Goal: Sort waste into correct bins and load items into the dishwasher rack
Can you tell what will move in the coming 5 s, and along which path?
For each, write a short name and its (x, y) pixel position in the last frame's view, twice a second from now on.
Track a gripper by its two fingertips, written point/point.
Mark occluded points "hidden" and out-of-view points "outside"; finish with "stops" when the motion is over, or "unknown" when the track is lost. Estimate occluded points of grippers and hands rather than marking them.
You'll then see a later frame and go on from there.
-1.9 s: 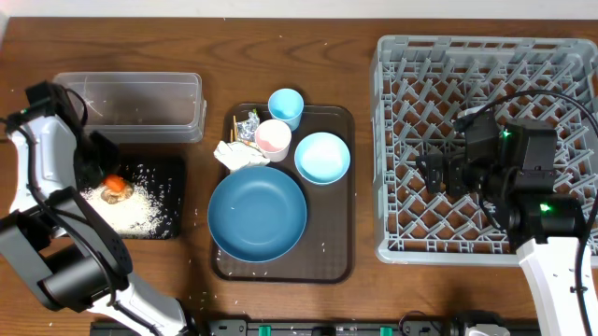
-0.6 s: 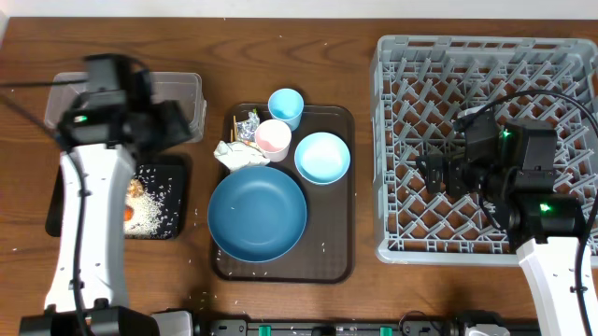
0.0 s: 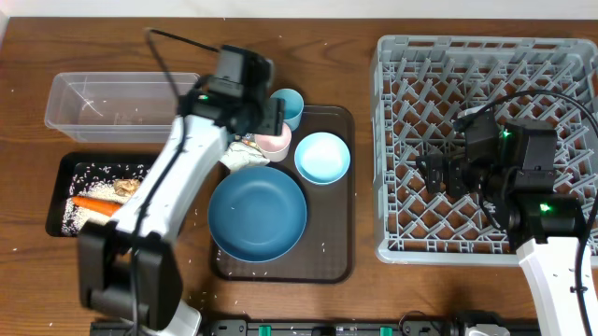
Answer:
robot's left gripper: (254, 112)/(283, 117) (262, 119)/(291, 125) (257, 124)/(286, 129) (189, 122)/(230, 121) (172, 129)/(214, 125) (170, 130)/(212, 126) (174, 134)/(214, 130) (169, 138)/(210, 134) stops
robot's right gripper: (418, 158)/(465, 147) (418, 158)/(465, 147) (414, 149)/(460, 136) (390, 126)/(433, 114) (331, 123)/(369, 107) (319, 148)/(358, 142) (306, 144)/(349, 135) (304, 140)/(344, 126) (323, 152)/(344, 145) (334, 152)/(334, 152) (347, 141)/(347, 141)

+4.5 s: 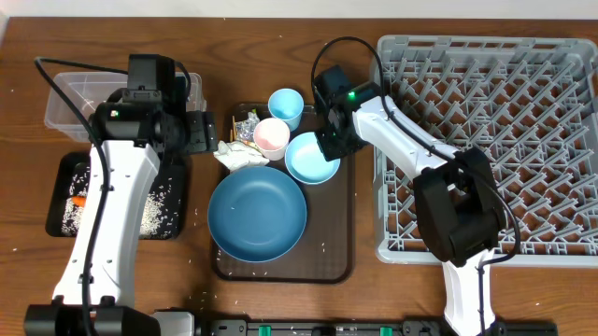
small light blue bowl: (312, 158) hidden hidden (512, 22) (524, 41) (542, 61) (538, 66) (522, 71) (520, 72) stops
robot's right gripper: (334, 152)/(334, 152) (347, 141)/(347, 141) (407, 75)/(407, 75) (504, 44)/(504, 44) (540, 30)/(540, 30) (563, 36)/(563, 36) (546, 44)/(546, 44) (503, 57)/(524, 39) (454, 51)/(479, 30) (474, 59)/(520, 51) (503, 57)/(544, 72)

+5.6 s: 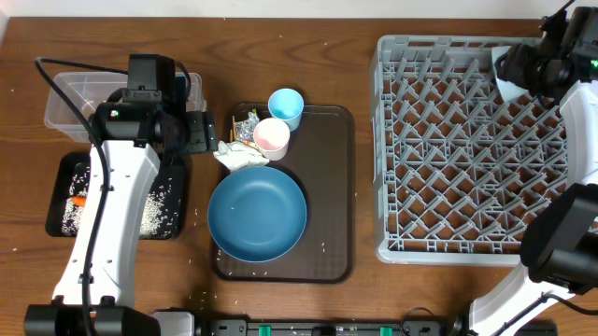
small light blue bowl: (511, 73) hidden hidden hidden hidden (487, 100) stops
large dark blue plate: (257, 214) (257, 214) (257, 214) (257, 214) (257, 212) (258, 210) (264, 195) (271, 176) (365, 97) (496, 32) (577, 35)
robot's right gripper: (499, 61)/(524, 71) (465, 64)/(493, 71) (431, 54)/(475, 56) (337, 99)/(372, 89) (292, 165)/(311, 157) (289, 189)/(292, 187) (292, 191)/(292, 191) (305, 153)/(305, 153) (418, 82)/(418, 82) (583, 31)/(583, 31) outside

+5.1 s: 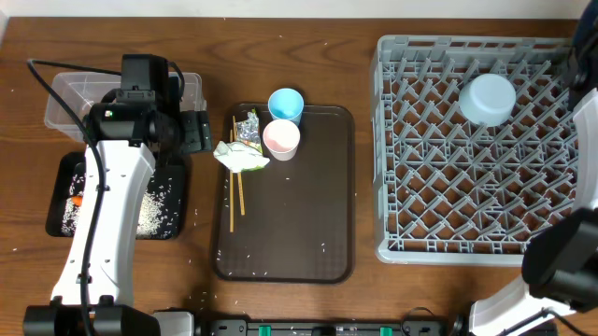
large dark blue plate: (591, 39) (594, 47) hidden hidden hidden hidden hidden hidden (576, 75) stops
robot's left gripper: (163, 139)/(205, 134) (163, 139)/(205, 134) (163, 139)/(205, 134) (163, 139)/(205, 134) (163, 139)/(205, 134) (163, 139)/(205, 134) (163, 139)/(205, 134) (163, 139)/(205, 134) (163, 137)/(204, 131) (152, 138)/(193, 128) (161, 135)/(201, 125)
robot's right gripper: outside outside outside outside (590, 54)/outside outside outside (498, 39)/(539, 39) (348, 70)/(375, 63) (295, 97)/(311, 94) (299, 99)/(315, 97)

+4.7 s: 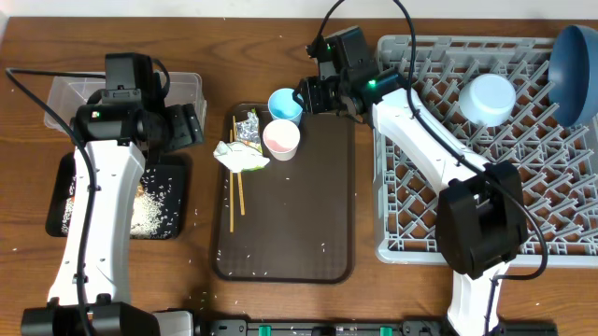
crumpled white napkin: (240, 156) (240, 156) (240, 156) (240, 156) (240, 156) (242, 157) (243, 158) (227, 131) (195, 95) (172, 108) hidden
robot's left gripper: (155, 138)/(195, 128) (173, 130)/(212, 123) (204, 128)/(241, 126) (215, 144)/(243, 145) (226, 147)/(246, 149) (228, 155)/(247, 156) (237, 161)/(238, 161) (229, 121)/(230, 122) (164, 82)/(165, 82) (132, 93)/(176, 87) (199, 118)/(239, 121)
robot's right gripper: (297, 96)/(313, 93) (299, 97)/(316, 94) (343, 70)/(362, 67) (347, 76)/(368, 73) (350, 79)/(372, 76) (352, 80)/(374, 77) (356, 80)/(378, 77) (356, 81)/(379, 78) (356, 83)/(379, 80) (357, 87)/(380, 84) (357, 88)/(380, 85)

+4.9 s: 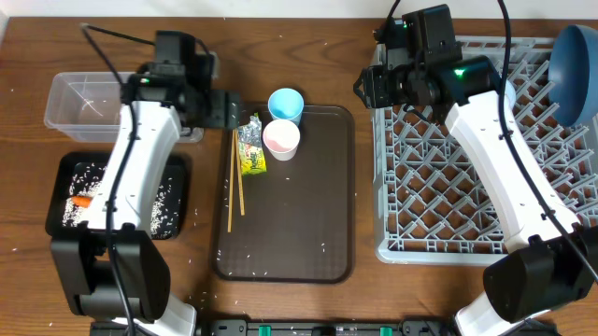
robot's left gripper: (194, 111)/(235, 113) (210, 130)/(248, 136) (221, 142)/(257, 149) (225, 141)/(260, 151) (226, 142)/(262, 152) (229, 148)/(264, 157) (232, 150)/(264, 160) (244, 149)/(272, 163) (238, 151)/(268, 161) (238, 165)/(267, 171) (248, 167)/(274, 169)

